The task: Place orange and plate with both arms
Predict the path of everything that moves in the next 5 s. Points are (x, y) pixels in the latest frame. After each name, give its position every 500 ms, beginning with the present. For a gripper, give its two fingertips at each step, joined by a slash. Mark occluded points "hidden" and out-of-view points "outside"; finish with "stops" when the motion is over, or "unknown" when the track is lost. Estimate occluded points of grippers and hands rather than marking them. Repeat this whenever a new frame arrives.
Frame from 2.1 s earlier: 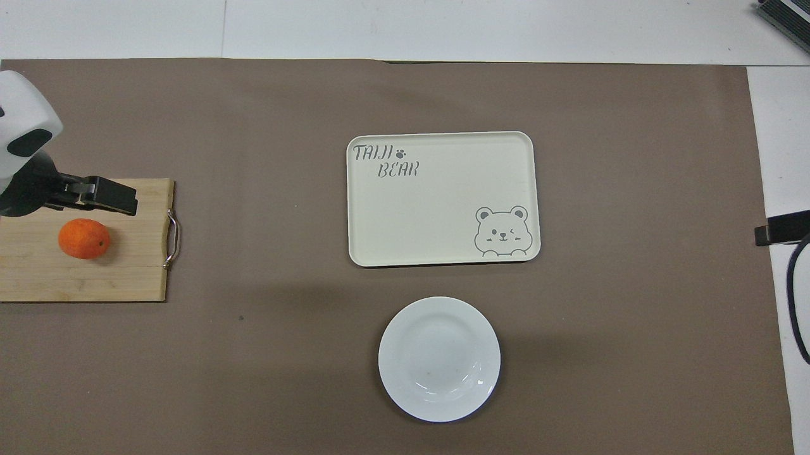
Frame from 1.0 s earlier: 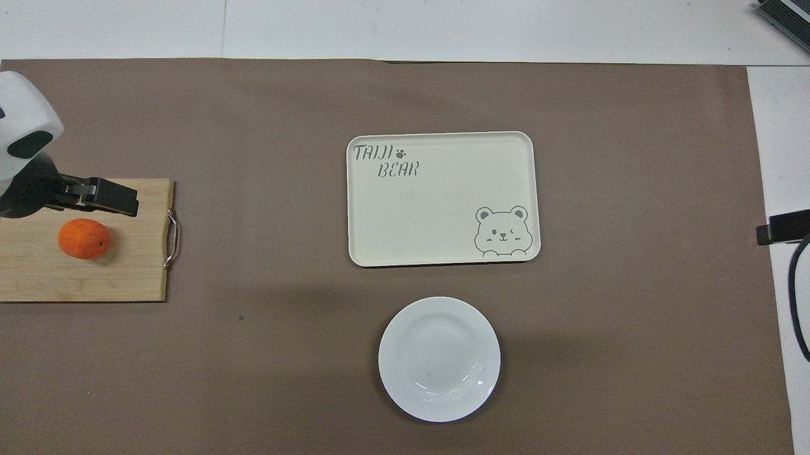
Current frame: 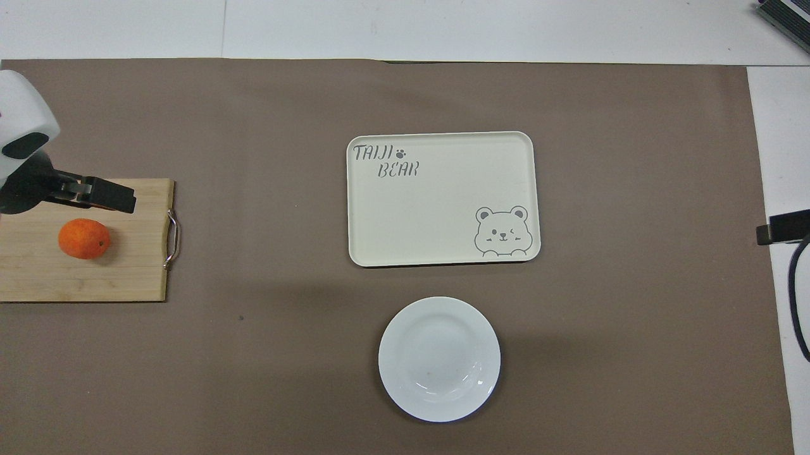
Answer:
orange: (85, 239) (85, 239) (85, 239) (85, 239) (85, 239) (85, 239) (85, 239) (85, 239) (85, 243) (77, 229) (93, 215)
robot's left gripper: (125, 201)/(56, 191) (87, 185)/(22, 164) (74, 187)/(16, 160) (61, 195)/(5, 172) (67, 207)/(18, 191) (90, 234)/(46, 226) (99, 233)/(55, 231) (108, 235)/(64, 234) (106, 242)/(72, 241) (102, 227)/(66, 229) (123, 215)/(78, 216)

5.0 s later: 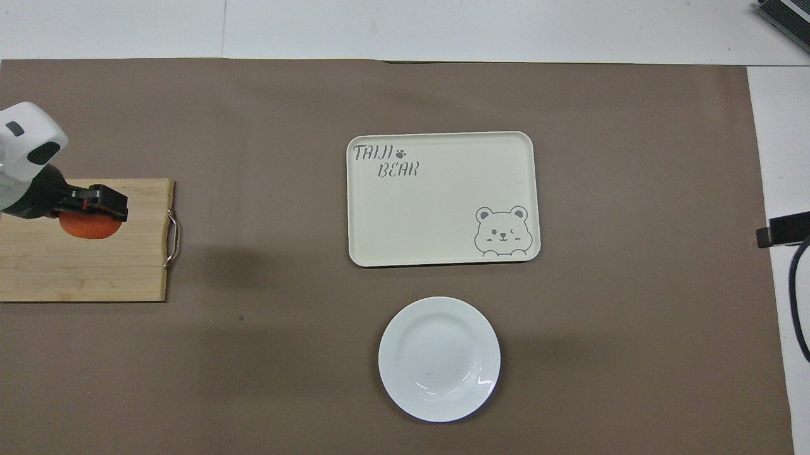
orange: (91, 215) (148, 249) (213, 290) (249, 312) hidden (422, 367) (433, 368) hidden (457, 377) (467, 365) (467, 362)
robot's left gripper: (121, 214)/(77, 216) (166, 240)/(114, 239) (250, 292)/(196, 290) (322, 322)/(272, 313) (388, 351)/(345, 335) (447, 378)/(410, 362) (462, 377)/(428, 361) (462, 367)/(418, 348) (422, 322)/(368, 310) (332, 255)/(276, 239) (247, 216)/(189, 206)
robot's right gripper: outside/(765, 238) outside/(765, 238) outside/(765, 238) outside/(766, 239) outside/(766, 239) outside/(766, 239) outside/(767, 239) outside/(767, 241) (773, 256)/(719, 254) (697, 284)/(665, 286) (623, 310)/(602, 313)

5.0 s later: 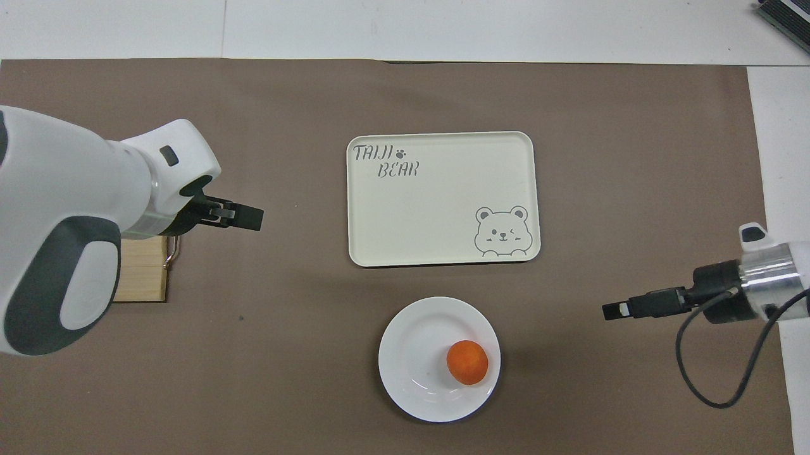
orange: (467, 361) (467, 363) (467, 367) (467, 367) (467, 367) (467, 366) (450, 366) (434, 385) (444, 380) (436, 363) (431, 328)
white round plate: (439, 359) (439, 359) (439, 359) (439, 359) (439, 359) (439, 359) (438, 360) (436, 365) (431, 355) (423, 338) (428, 300)
robot's left gripper: (250, 217)/(192, 208) (200, 198)/(138, 193) (135, 196)/(70, 199) (88, 210)/(19, 213) (82, 220)/(13, 222) stops
robot's right gripper: (625, 309)/(604, 312) (580, 332)/(563, 339) (550, 358)/(538, 367) (519, 367)/(506, 378) (498, 369)/(485, 379) (495, 370)/(481, 380) (480, 370)/(474, 376) (475, 372)/(474, 373) (471, 365)/(470, 366) (463, 353)/(462, 353) (472, 316)/(471, 316)

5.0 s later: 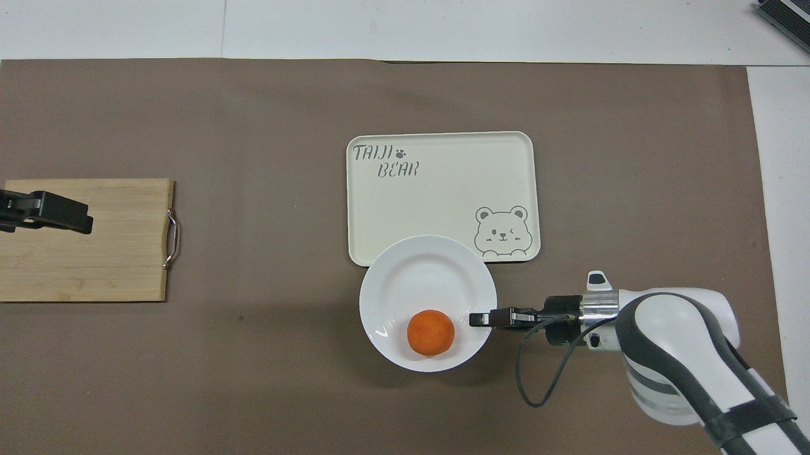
orange: (430, 332) (438, 246) (433, 202) (436, 210) stops
white round plate: (428, 303) (435, 221) (433, 179) (433, 187) stops
robot's right gripper: (472, 318)/(471, 318) (478, 240)/(477, 240) (470, 201)/(469, 200) (468, 209)/(467, 208) (490, 217)/(474, 204) (558, 206)/(525, 197) (651, 216)/(603, 212) (747, 237)/(688, 231) (803, 242)/(740, 231) outside/(777, 229) outside/(768, 234)

